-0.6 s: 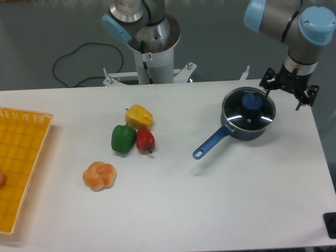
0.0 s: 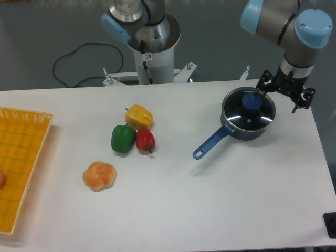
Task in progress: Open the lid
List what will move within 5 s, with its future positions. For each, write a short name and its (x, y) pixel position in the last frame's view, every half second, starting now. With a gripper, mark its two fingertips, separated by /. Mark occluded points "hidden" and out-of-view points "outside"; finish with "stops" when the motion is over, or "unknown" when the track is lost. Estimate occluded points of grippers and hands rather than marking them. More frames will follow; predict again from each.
gripper: (293, 111)/(265, 99) (285, 102)/(257, 92) (273, 98)/(246, 89) (266, 100)/(240, 89) (267, 104)/(241, 93) (265, 108)/(240, 97) (264, 109)/(239, 98) (263, 109)/(239, 98) (262, 107)/(241, 98) (260, 107)/(242, 99) (262, 107)/(246, 100)

